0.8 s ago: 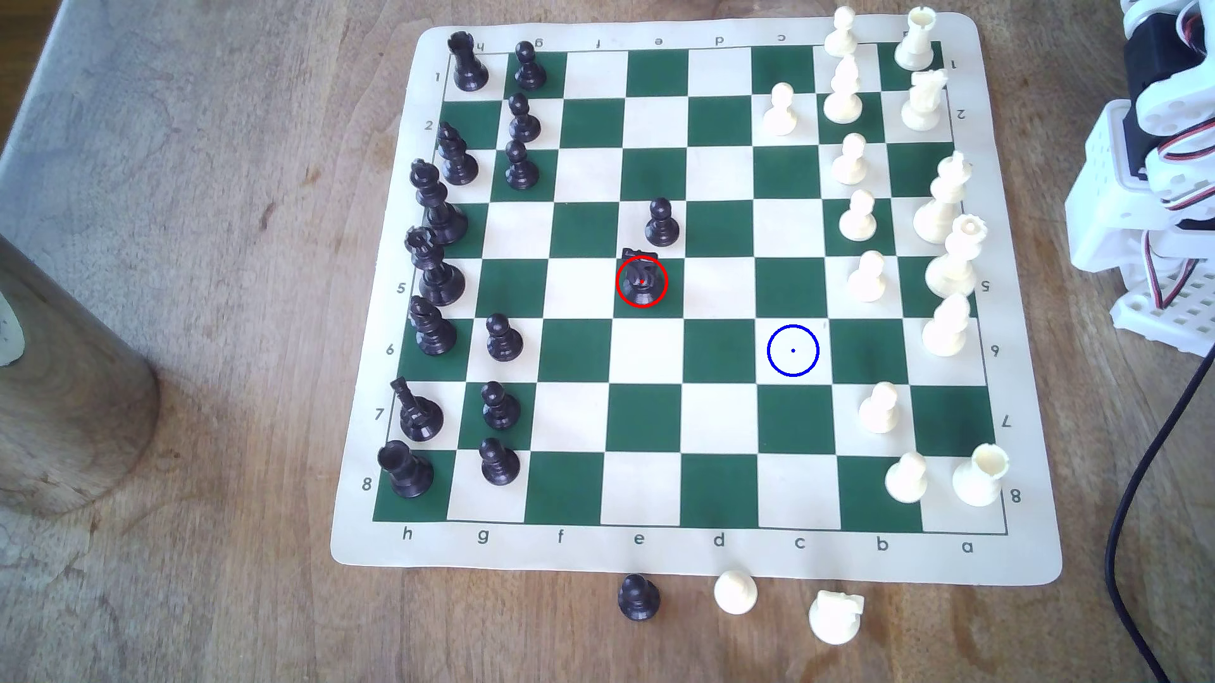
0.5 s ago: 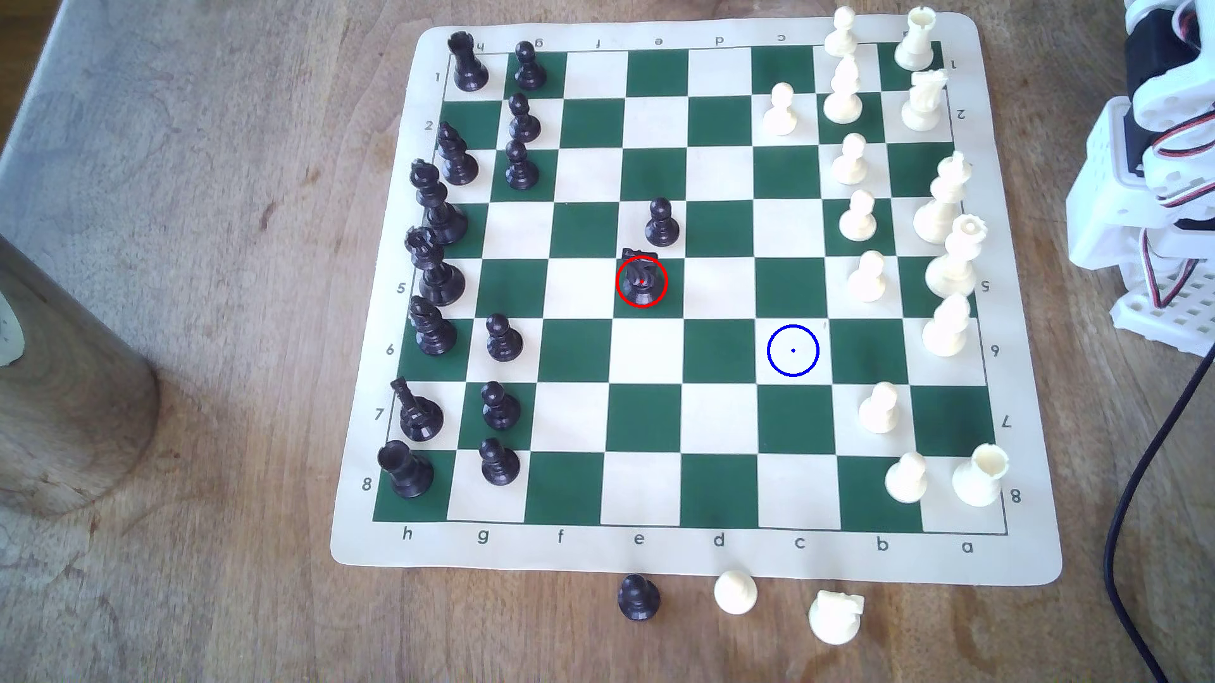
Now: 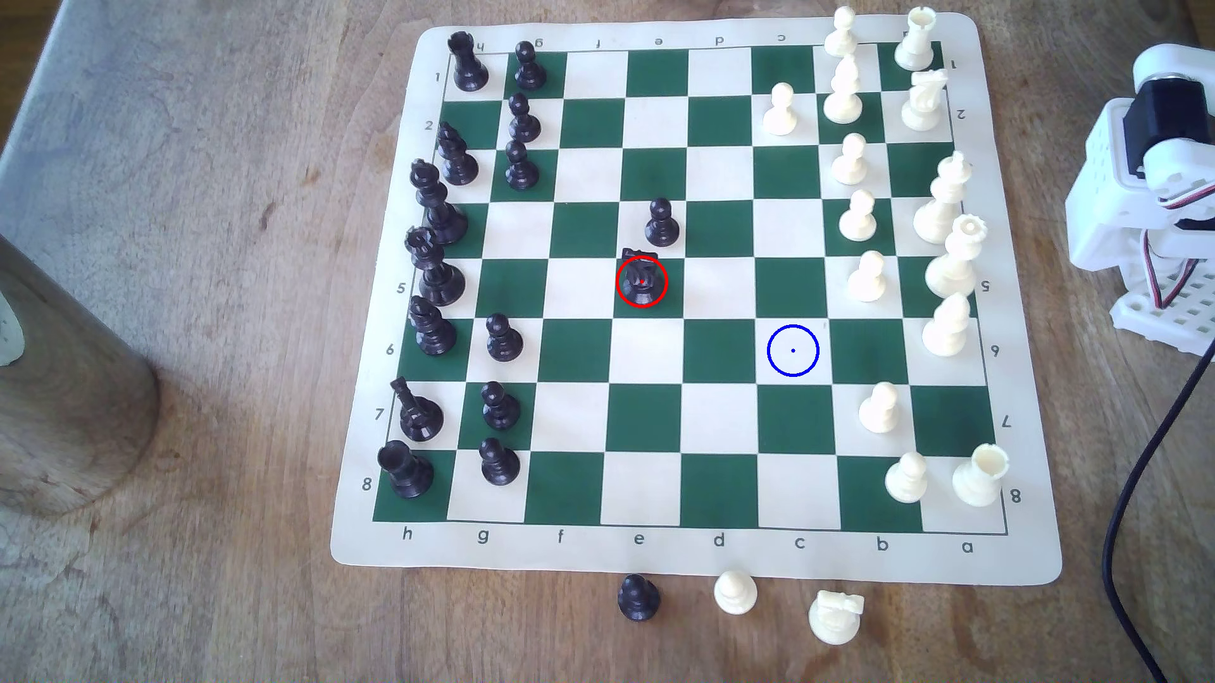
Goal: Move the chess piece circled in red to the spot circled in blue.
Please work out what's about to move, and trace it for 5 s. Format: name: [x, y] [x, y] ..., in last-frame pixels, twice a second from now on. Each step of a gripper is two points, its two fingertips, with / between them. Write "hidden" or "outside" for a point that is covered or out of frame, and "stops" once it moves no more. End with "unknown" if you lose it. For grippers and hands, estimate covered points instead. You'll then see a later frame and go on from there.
black chess knight: [642, 277] [642, 277] [642, 277] [642, 277] [642, 277] [642, 277] [642, 277] [642, 279] [643, 277] [644, 250] [761, 299]
gripper: outside outside [884, 67]/[883, 12] [772, 204]/[772, 160] [694, 240]/[699, 198] [650, 265]/[657, 224] [641, 278]/[649, 238] [616, 294]/[623, 259] [605, 282]/[606, 278] [593, 240]/[594, 236] [735, 302]/[735, 297]

